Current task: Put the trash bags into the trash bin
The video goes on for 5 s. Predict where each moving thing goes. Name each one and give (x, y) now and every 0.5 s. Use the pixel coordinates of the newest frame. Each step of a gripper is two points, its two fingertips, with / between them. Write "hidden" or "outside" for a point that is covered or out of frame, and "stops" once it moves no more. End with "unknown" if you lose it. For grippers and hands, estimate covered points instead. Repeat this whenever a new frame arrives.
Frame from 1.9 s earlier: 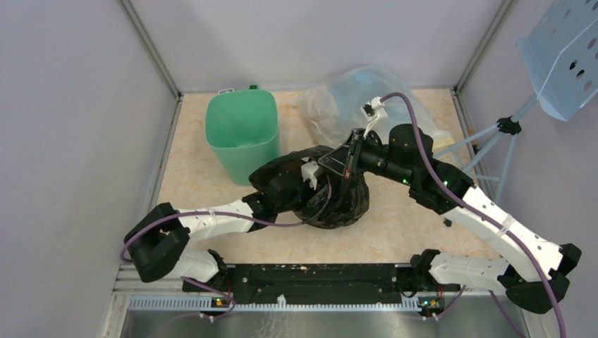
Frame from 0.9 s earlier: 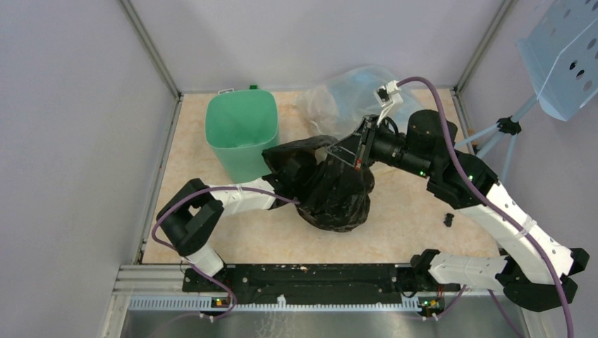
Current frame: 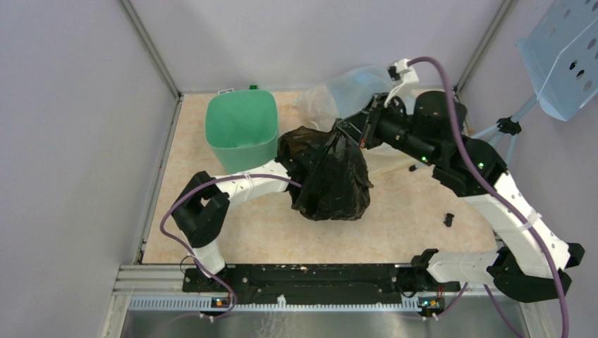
black trash bag: (327, 175) (329, 161) (326, 162) (316, 156) (312, 151) (318, 165) (327, 181) (328, 189) (329, 191) (330, 190) (338, 172)
robot's left gripper: (333, 190)/(338, 193) (321, 179)/(335, 188) (313, 185)/(324, 192) (316, 178)/(316, 178) (320, 183)/(321, 183) (310, 208)/(315, 212) (307, 213)/(317, 226) (289, 173)/(308, 195) (294, 197)/(314, 216) (311, 204)/(331, 227) (321, 182)/(321, 182)
robot's right gripper: (339, 122)/(339, 122) (349, 114)/(349, 114) (365, 99)/(365, 99) (372, 123)/(372, 123) (378, 130)/(378, 130) (372, 120)/(372, 120) (379, 116)/(379, 116) (378, 127)/(378, 127) (373, 128)/(373, 128) (370, 128)/(370, 128) (376, 116)/(376, 116)

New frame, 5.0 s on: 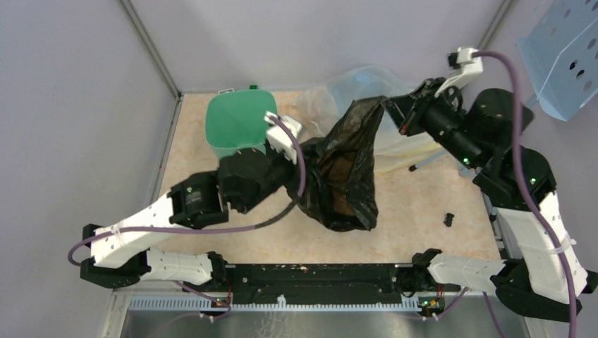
black trash bag: (339, 171) (340, 111) (245, 88) (223, 100) (260, 86) (260, 82) (255, 84) (259, 102) (259, 105) (259, 107) (257, 114)
robot's left gripper: (315, 158)/(315, 158) (264, 61)/(264, 61) (190, 33)/(190, 33) (222, 67)/(222, 67) (209, 39)/(209, 39) (197, 37)/(197, 37) (195, 48)/(195, 48) (213, 68)/(213, 68) (215, 66)/(215, 66) (214, 70)/(214, 70) (207, 71)/(207, 71)
robot's right gripper: (382, 99)/(382, 99) (359, 33)/(359, 33) (296, 21)/(296, 21) (286, 32)/(286, 32) (300, 6)/(300, 6) (290, 11)/(290, 11) (283, 24)/(291, 22) (291, 91)/(316, 82) (257, 115)/(261, 113) (266, 92)/(266, 92) (262, 106)/(282, 100)

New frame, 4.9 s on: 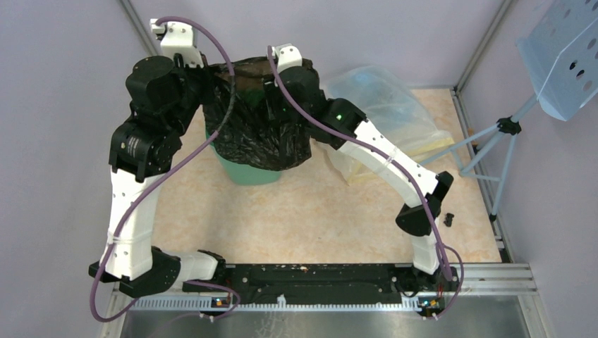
black trash bag: (259, 113) (253, 116) (253, 109) (253, 106) (251, 113) (248, 123) (250, 125) (249, 124) (251, 132) (267, 133) (274, 130)
green trash bin: (243, 135) (243, 135) (243, 135) (243, 135) (243, 135) (243, 135) (243, 135) (245, 137) (243, 150) (263, 148) (276, 148)
robot's left gripper: (212, 71)/(212, 71) (207, 72)/(207, 72) (211, 65)/(211, 65) (199, 40)/(199, 40) (198, 57)/(198, 57) (203, 83)/(203, 83) (205, 102)/(205, 102) (199, 102)/(199, 102) (198, 114)/(198, 114) (221, 115)/(221, 115) (224, 121)/(224, 121)
robot's right gripper: (267, 101)/(279, 97) (260, 119)/(277, 113) (260, 108)/(260, 107) (243, 106)/(243, 106) (240, 127)/(240, 127) (244, 142)/(244, 142) (245, 127)/(248, 125) (264, 116)/(285, 109) (272, 131)/(278, 129) (295, 128)/(295, 128) (305, 123)/(328, 116)

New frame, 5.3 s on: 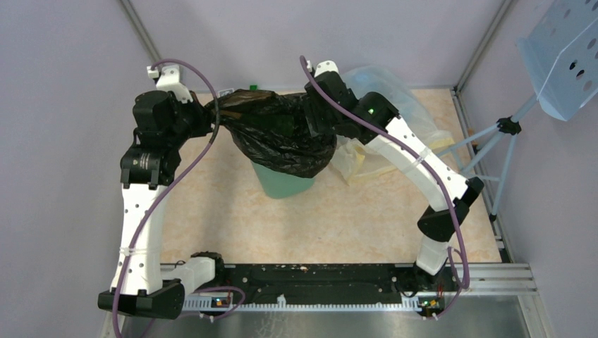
black trash bag: (278, 129) (278, 128) (276, 127) (269, 123) (263, 122) (268, 124) (268, 128) (269, 120) (271, 123) stops
robot's left gripper: (212, 112)/(212, 112) (211, 112)/(211, 112) (205, 113)/(205, 113) (205, 114)/(205, 114) (199, 114)/(199, 114) (219, 124)/(219, 124) (226, 124)/(226, 124) (219, 117)/(219, 117) (217, 128)/(217, 128) (224, 148)/(224, 148) (221, 143)/(221, 143)
robot's right gripper: (316, 123)/(334, 117) (303, 137)/(322, 130) (313, 129)/(313, 129) (260, 118)/(260, 118) (266, 121)/(266, 121) (264, 133)/(264, 133) (268, 155)/(268, 155) (289, 115)/(289, 115) (330, 126)/(330, 126) (337, 124)/(340, 123) (328, 121)/(353, 114)

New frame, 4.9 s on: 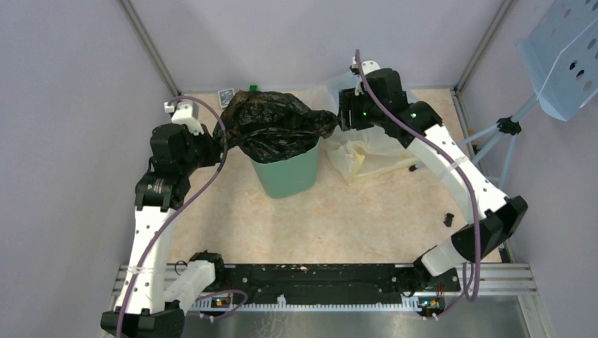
robot's left gripper: (221, 144)/(221, 144) (224, 148)/(224, 148) (227, 154)/(227, 154) (229, 158)/(229, 158) (232, 168)/(232, 168) (223, 166)/(231, 165) (203, 160)/(229, 156) (215, 144)/(230, 141) (221, 136)/(224, 136) (224, 130)/(224, 130) (230, 114)/(230, 114)
robot's right gripper: (337, 120)/(353, 117) (322, 120)/(344, 121) (321, 124)/(335, 132) (330, 136)/(330, 136) (336, 149)/(336, 149) (333, 140)/(342, 142) (334, 134)/(353, 126) (297, 115)/(308, 100) (297, 113)/(297, 113) (318, 84)/(318, 84) (310, 88)/(310, 88)

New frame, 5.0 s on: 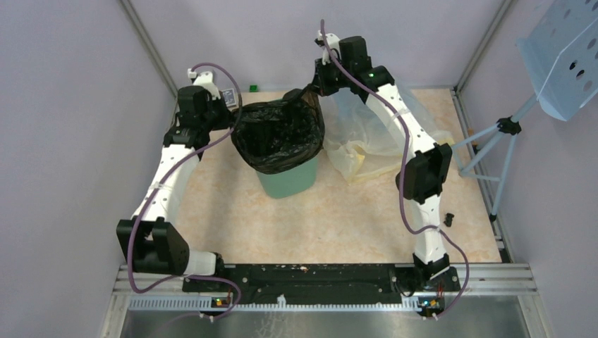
robot's left gripper: (231, 113)/(231, 113) (239, 130)/(239, 130) (236, 136)/(237, 136) (210, 145)/(224, 138) (233, 177)/(241, 164) (246, 180)/(249, 166) (248, 174)/(250, 166) (249, 174)/(249, 174) (249, 183)/(249, 183) (232, 187)/(237, 180) (229, 174)/(237, 165)
robot's right gripper: (309, 90)/(309, 90) (309, 117)/(309, 117) (315, 120)/(321, 120) (338, 124)/(352, 125) (333, 146)/(342, 151) (327, 143)/(333, 149) (322, 146)/(325, 150) (323, 154)/(323, 154) (323, 162)/(328, 166) (328, 129)/(335, 129) (284, 130)/(284, 130)

